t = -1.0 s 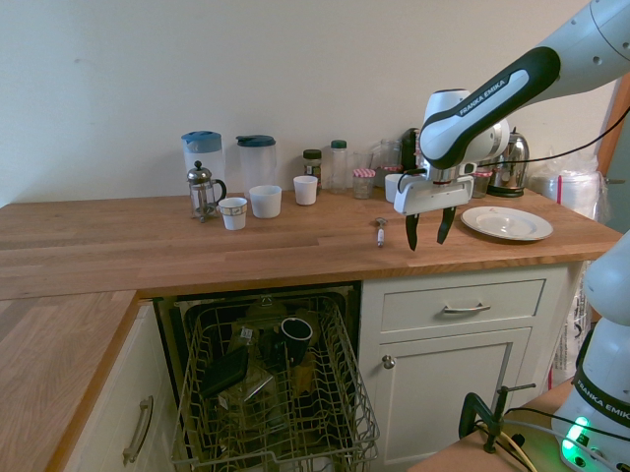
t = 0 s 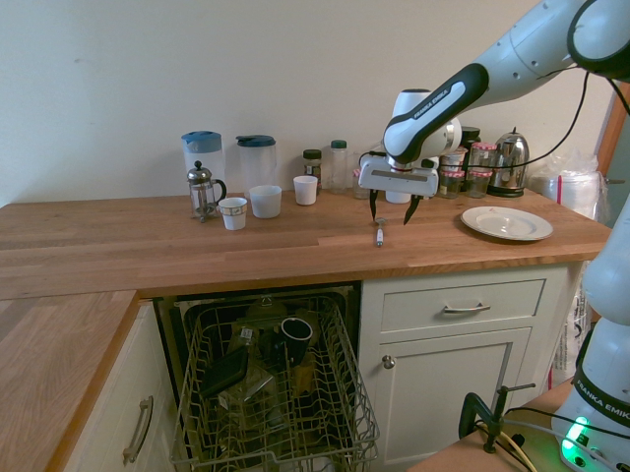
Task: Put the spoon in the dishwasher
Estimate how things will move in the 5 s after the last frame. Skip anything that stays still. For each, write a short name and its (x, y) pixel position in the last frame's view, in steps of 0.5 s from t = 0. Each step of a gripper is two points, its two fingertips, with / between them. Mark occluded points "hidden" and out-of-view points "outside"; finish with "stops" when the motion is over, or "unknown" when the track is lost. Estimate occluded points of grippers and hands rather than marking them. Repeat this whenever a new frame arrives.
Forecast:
spoon with white handle: (380, 232) (380, 232) (380, 232) (380, 232) (380, 231) (376, 229) (357, 248) (334, 296) (333, 336) (329, 373) (324, 403)
robot gripper with black fingers: (374, 220)/(405, 224) (367, 227)/(396, 231) (369, 228)/(394, 232) (373, 229)/(389, 232) (378, 229)/(383, 230) (375, 224)/(378, 224) (355, 242)/(358, 242) (331, 287)/(334, 287) (329, 326)/(333, 326) (326, 362)/(330, 361) (321, 393)/(325, 392)

